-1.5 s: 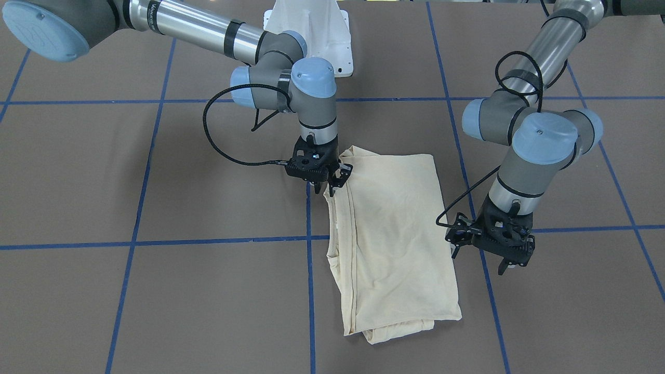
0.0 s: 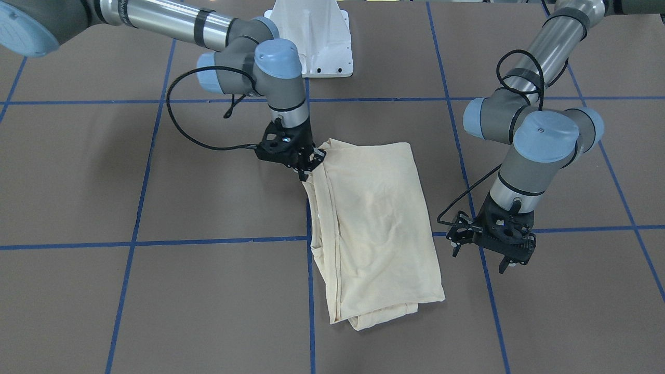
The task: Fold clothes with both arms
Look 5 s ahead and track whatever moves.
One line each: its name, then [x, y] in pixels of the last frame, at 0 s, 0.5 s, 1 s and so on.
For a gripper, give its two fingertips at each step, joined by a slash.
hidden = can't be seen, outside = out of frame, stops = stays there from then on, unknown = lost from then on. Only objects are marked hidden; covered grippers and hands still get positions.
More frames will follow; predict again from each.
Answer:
cream folded shirt: [372, 232] [354, 217] [337, 202] [328, 194] stops
robot's left gripper: [499, 269]/[456, 254] [500, 266]/[458, 251] [501, 263]/[459, 248] [501, 259]/[459, 244] [499, 258]/[457, 242] [498, 257]/[456, 242] [497, 257]/[456, 241] [497, 257]/[455, 241] [496, 256]/[455, 240] [495, 210]/[456, 198] [439, 157]/[406, 149]
robot's right gripper: [283, 159]/[283, 159] [271, 138]/[271, 138] [287, 143]/[265, 140] [305, 169]/[271, 162] [300, 177]/[266, 169] [298, 179]/[264, 171] [289, 179]/[255, 171] [255, 175]/[219, 167] [243, 165]/[206, 159] [241, 151]/[204, 148] [224, 140]/[189, 138]

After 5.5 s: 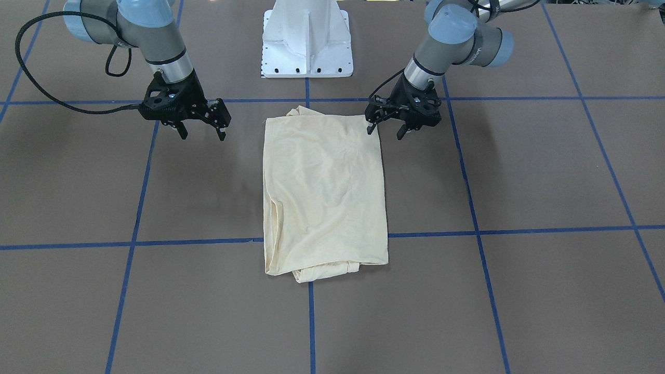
cream folded shirt: [324, 193] [324, 193] [324, 193] [324, 193] [324, 193] [324, 193] [324, 193] [324, 193] [324, 193] [323, 185] [320, 166]
robot's left gripper: [400, 138]/[371, 133] [385, 135]/[363, 131] [382, 132]/[362, 129] [376, 128]/[361, 126] [368, 127]/[368, 127] [368, 127]/[368, 126] [367, 126]/[366, 125] [367, 125]/[366, 125] [366, 124]/[366, 124] [365, 121]/[365, 121] [361, 105]/[361, 105]
robot's right gripper: [222, 139]/[187, 138] [223, 139]/[188, 137] [226, 138]/[191, 137] [228, 137]/[193, 136] [252, 132]/[219, 130] [290, 126]/[263, 116] [302, 130]/[280, 116] [302, 127]/[284, 112] [301, 125]/[289, 114] [294, 123]/[293, 122] [291, 103]/[290, 102]

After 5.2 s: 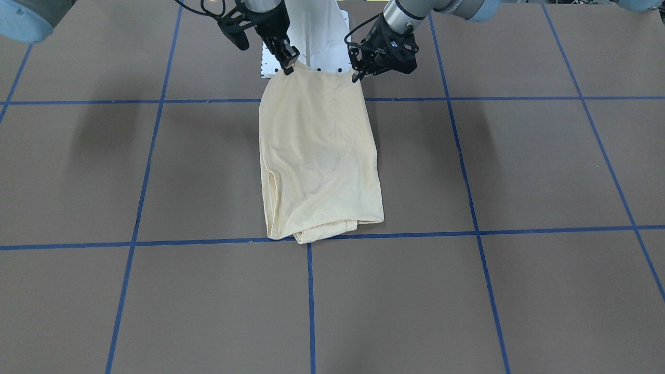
cream folded shirt: [318, 157] [317, 154] [317, 151] [319, 161] [320, 171] [321, 175] stops
robot's left gripper: [356, 85]/[356, 84] [353, 56]/[352, 56] [355, 99]/[354, 99] [371, 146]/[371, 146] [381, 183]/[381, 183] [413, 205]/[389, 200] [455, 214]/[417, 199] [458, 214]/[420, 200] [459, 214]/[421, 200] [459, 214]/[421, 199] [469, 207]/[431, 192]
robot's right gripper: [289, 74]/[288, 73] [281, 59]/[280, 59] [285, 110]/[284, 109] [288, 149]/[287, 148] [293, 185]/[292, 184] [296, 199]/[278, 187] [328, 176]/[298, 161] [353, 175]/[321, 164] [342, 198]/[307, 192] [332, 225]/[295, 220] [307, 236]/[267, 233]

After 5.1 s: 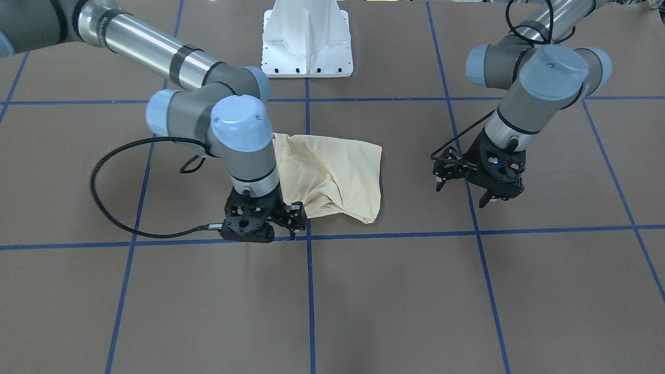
robot's left gripper: [478, 205]/[439, 190] [568, 209]/[524, 192] outside/[640, 176] outside outside outside stops
robot's right gripper: [290, 236]/[249, 233] [166, 211]/[119, 214] [16, 184]/outside outside outside stops

